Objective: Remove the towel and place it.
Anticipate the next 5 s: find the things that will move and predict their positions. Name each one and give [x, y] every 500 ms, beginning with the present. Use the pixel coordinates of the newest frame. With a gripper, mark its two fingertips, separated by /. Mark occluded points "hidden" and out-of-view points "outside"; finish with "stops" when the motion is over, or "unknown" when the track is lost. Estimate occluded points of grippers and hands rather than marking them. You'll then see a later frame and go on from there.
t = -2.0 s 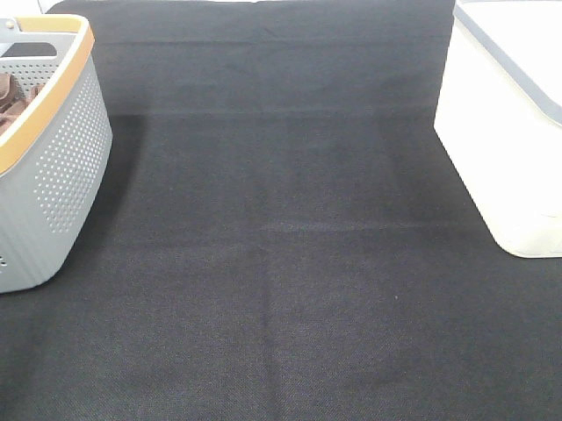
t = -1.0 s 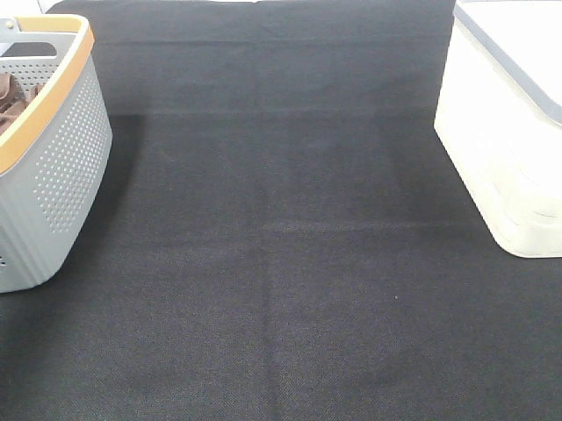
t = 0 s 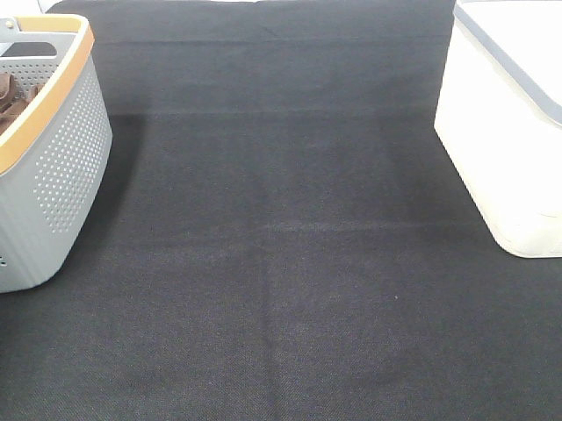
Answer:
brown towel: [7, 118] [7, 118] [7, 118] [7, 116] [18, 72] [34, 40] [164, 32] [255, 39] [283, 51] [288, 55] [293, 59]
right gripper: outside outside outside outside outside outside outside outside [394, 135]/[458, 82] [378, 112]/[421, 74] [363, 88]/[384, 67]

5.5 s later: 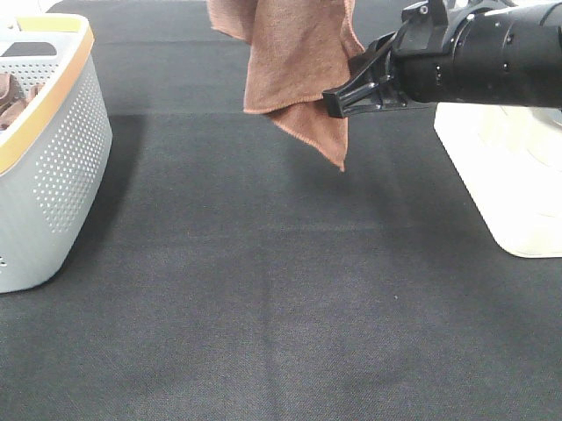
brown towel: [298, 62] [302, 58] [297, 62] [286, 82] [276, 103] [285, 89] [275, 62] [292, 83] [298, 122] [296, 149] [293, 170]
left gripper: outside outside outside outside outside outside outside [180, 47]/[185, 48] [169, 93]/[176, 94] [168, 139]/[175, 141] [171, 181]/[179, 183]
right gripper: [348, 67]/[350, 60] [345, 67]/[348, 61] [347, 72]/[350, 66] [382, 68]/[385, 63] [416, 63]/[421, 60] outside outside [402, 24]/[407, 23] [393, 80]/[399, 80] [393, 131]/[400, 131] [398, 175]/[404, 175]

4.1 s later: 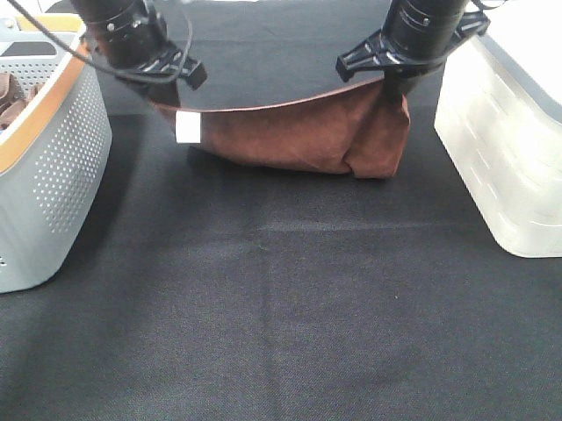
brown towel: [299, 133] [296, 154] [293, 175] [290, 196] [293, 221] [293, 227] stops
left gripper: [166, 108]/[173, 110] [169, 150]/[176, 152] [172, 193]/[180, 195] [173, 232]/[183, 235] [143, 233]/[189, 254] [112, 166]/[174, 191] [92, 111]/[161, 135] outside outside outside outside
right gripper: [390, 99]/[396, 99] [395, 143]/[401, 143] [399, 186]/[406, 186] [404, 228]/[412, 227] [397, 243]/[442, 229] [407, 187]/[467, 172] [416, 138]/[481, 125] outside outside outside outside

